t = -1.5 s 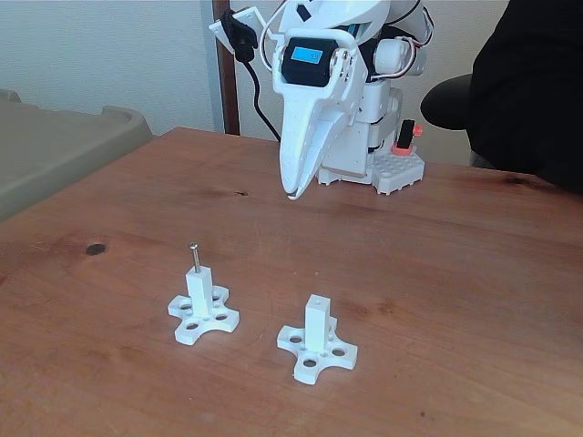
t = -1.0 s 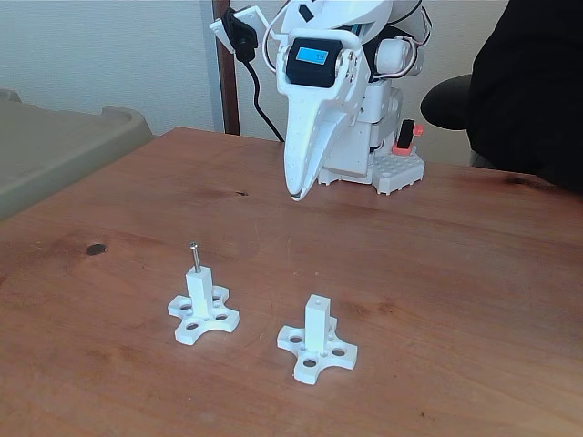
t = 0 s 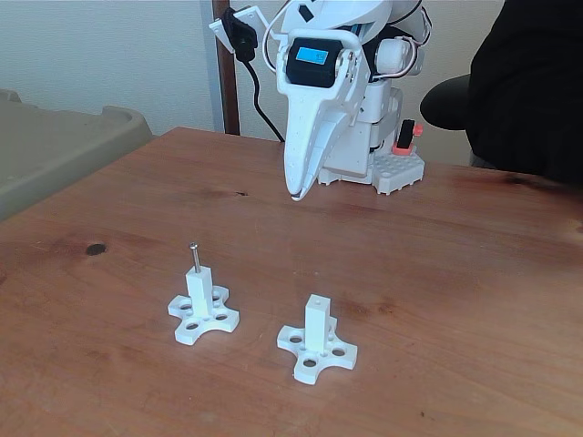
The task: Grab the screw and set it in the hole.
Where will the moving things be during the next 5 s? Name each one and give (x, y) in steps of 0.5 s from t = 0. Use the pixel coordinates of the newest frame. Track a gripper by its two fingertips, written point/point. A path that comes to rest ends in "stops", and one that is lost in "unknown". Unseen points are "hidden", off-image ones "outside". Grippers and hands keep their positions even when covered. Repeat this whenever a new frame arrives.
gripper: (298, 194)/(298, 194) (300, 182)/(300, 182) (276, 156)/(276, 156) (258, 148)/(258, 148) (230, 157)/(230, 157) (209, 193)/(195, 197) (203, 204)/(187, 210) (207, 216)/(191, 223) (201, 226)/(184, 234) (204, 234)/(187, 243) (200, 243)/(184, 252)

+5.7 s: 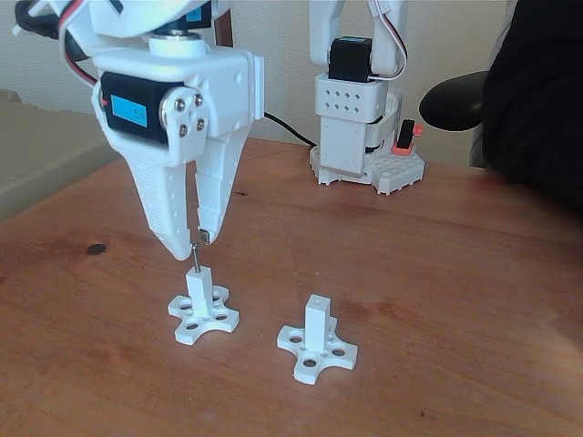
silver screw: (196, 259) (196, 259) (196, 259) (196, 259) (196, 259) (196, 259) (197, 259) (197, 259) (187, 256) (193, 243) (231, 242)
gripper: (202, 247)/(186, 257) (199, 254)/(182, 263) (201, 258)/(185, 268) (200, 259)/(187, 267) (197, 261)/(185, 268) (197, 260)/(190, 264) (195, 262)/(193, 263) (192, 264)/(190, 265) (186, 257)/(184, 259) (185, 237)/(183, 238) (240, 242)/(238, 243)

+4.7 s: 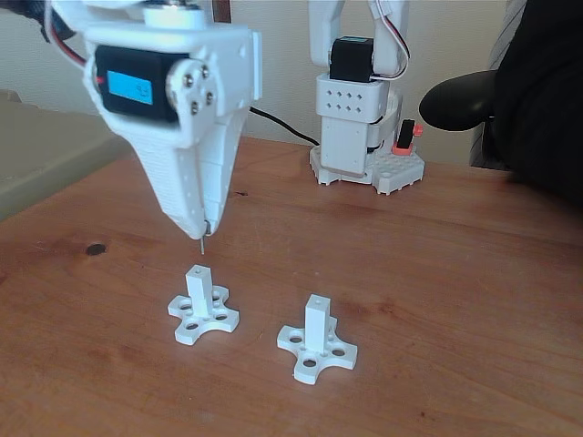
silver screw: (201, 237) (251, 246) (302, 256) (317, 266) (322, 270) (314, 275) (315, 274) (315, 274) (318, 281) (319, 284) (319, 286)
gripper: (204, 236)/(202, 237) (264, 244)/(262, 245) (311, 252)/(311, 253) (324, 267)/(324, 268) (325, 268)/(324, 270) (317, 271)/(316, 273) (318, 272)/(317, 274) (318, 272)/(317, 274) (317, 282)/(316, 284) (323, 283)/(322, 285) (323, 284)/(323, 286)

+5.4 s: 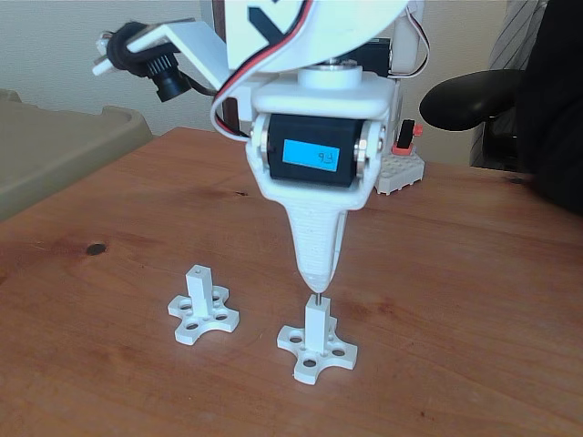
gripper: (323, 289)/(322, 291) (323, 289)/(322, 291) (323, 289)/(322, 291) (323, 289)/(322, 291) (324, 286)/(323, 288) (324, 284)/(324, 285) (322, 292)/(322, 294) (323, 292)/(321, 296) (321, 295)/(318, 305) (294, 286)/(280, 310) (265, 219)/(257, 225)

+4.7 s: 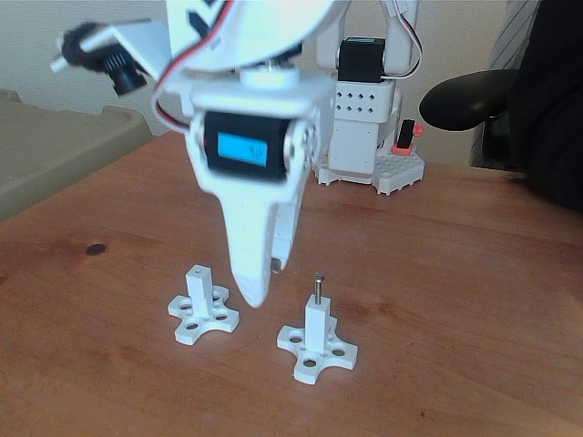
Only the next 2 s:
gripper: (275, 279)/(260, 302) (277, 184)/(277, 184) (304, 188)/(304, 188) (296, 203)/(296, 203) (287, 193)/(287, 193)

